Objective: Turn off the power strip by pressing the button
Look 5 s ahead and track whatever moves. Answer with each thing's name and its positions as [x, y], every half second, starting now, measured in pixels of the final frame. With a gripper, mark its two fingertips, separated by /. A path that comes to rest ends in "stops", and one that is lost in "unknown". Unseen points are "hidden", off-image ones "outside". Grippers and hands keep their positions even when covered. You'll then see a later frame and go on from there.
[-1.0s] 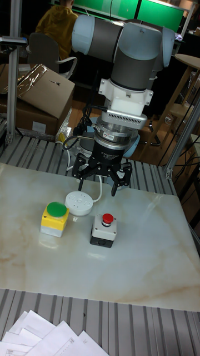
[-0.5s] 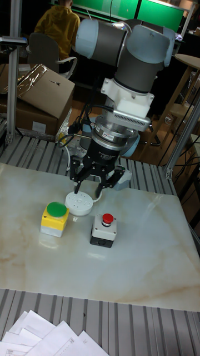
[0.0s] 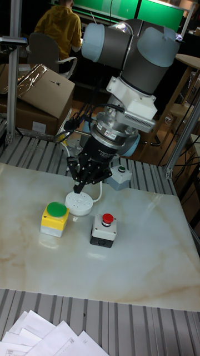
black two-finger gripper: [75, 192]/[78, 193] [82, 188]/[84, 189] [85, 186]/[87, 187] [87, 182]/[88, 182] [86, 178]/[87, 177] [85, 176]/[86, 175] [83, 183]/[84, 182] [79, 193]/[80, 192] [77, 198]/[78, 197] [77, 200]/[78, 199] [82, 199]/[83, 198]

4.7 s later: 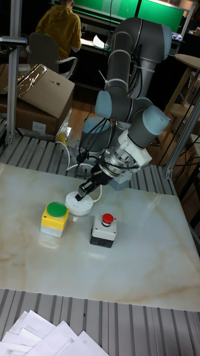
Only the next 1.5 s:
black two-finger gripper: [77, 200]/[78, 199] [85, 198]/[86, 198] [92, 197]/[94, 197] [98, 196]/[100, 196]

